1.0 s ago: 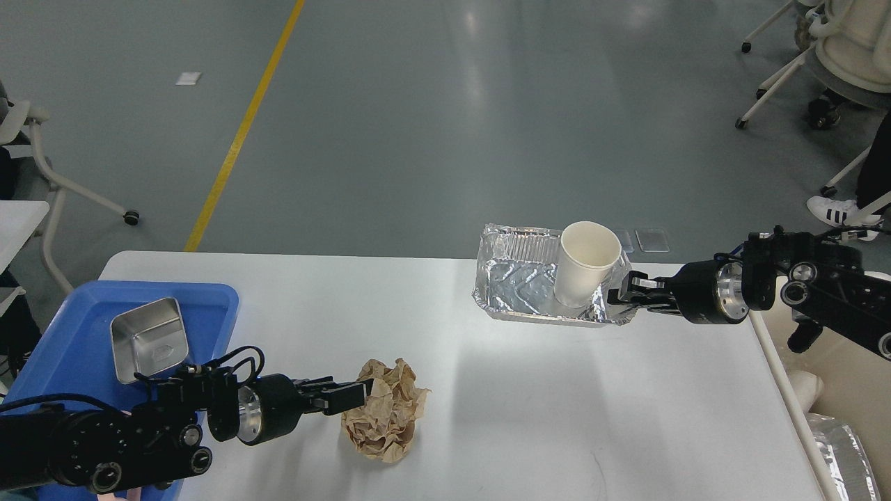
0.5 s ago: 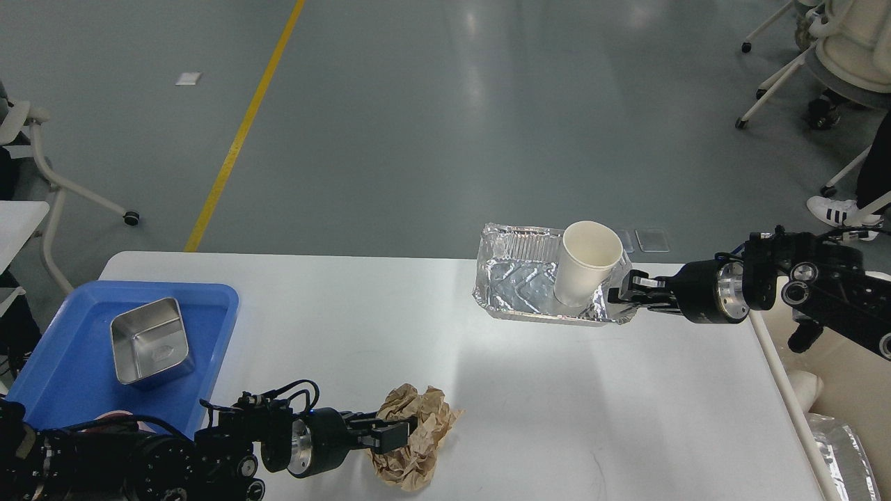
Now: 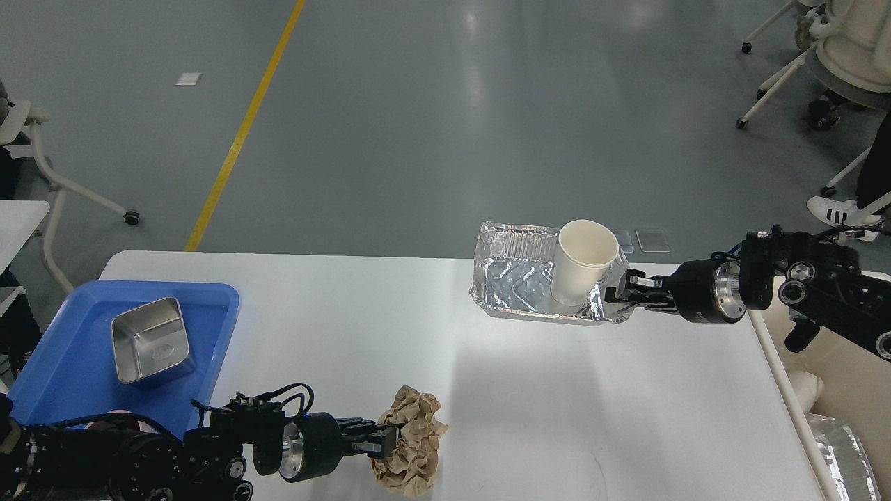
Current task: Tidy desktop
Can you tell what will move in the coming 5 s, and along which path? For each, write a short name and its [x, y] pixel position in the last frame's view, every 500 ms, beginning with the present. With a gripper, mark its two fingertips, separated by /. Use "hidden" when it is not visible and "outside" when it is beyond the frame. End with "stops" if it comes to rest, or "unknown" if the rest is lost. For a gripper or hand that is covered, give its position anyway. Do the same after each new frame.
crumpled brown paper: [409, 441] [395, 322] [416, 175] [462, 200] [507, 255] [519, 264] [520, 262] [572, 249] [790, 271] [804, 376] [838, 444]
aluminium foil tray: [548, 276] [548, 277] [546, 278] [543, 278] [544, 278] [547, 278] [549, 279] [597, 273] [809, 306] [840, 453] hidden
white paper cup: [583, 260] [582, 263] [578, 264] [575, 263] [577, 259] [583, 259] [588, 265] [636, 258] [848, 301] [828, 416] hidden
left gripper: [394, 444]/[400, 429] [372, 324]/[377, 309] [388, 174]/[398, 161] [439, 198]/[446, 186] [493, 251]/[497, 241] [511, 247]/[524, 237] [477, 148]/[491, 140] [333, 125]/[316, 65] [197, 176]/[122, 150] [195, 192]/[117, 169] [204, 203]/[129, 181]
right gripper: [606, 292]/[614, 302] [604, 294]/[613, 303] [601, 295]/[610, 305] [599, 294]/[607, 304] [602, 291]/[610, 301] [603, 288]/[611, 299] [606, 292]/[614, 302] [652, 295]/[659, 305] [849, 354]/[855, 364] outside [735, 249]/[766, 246]

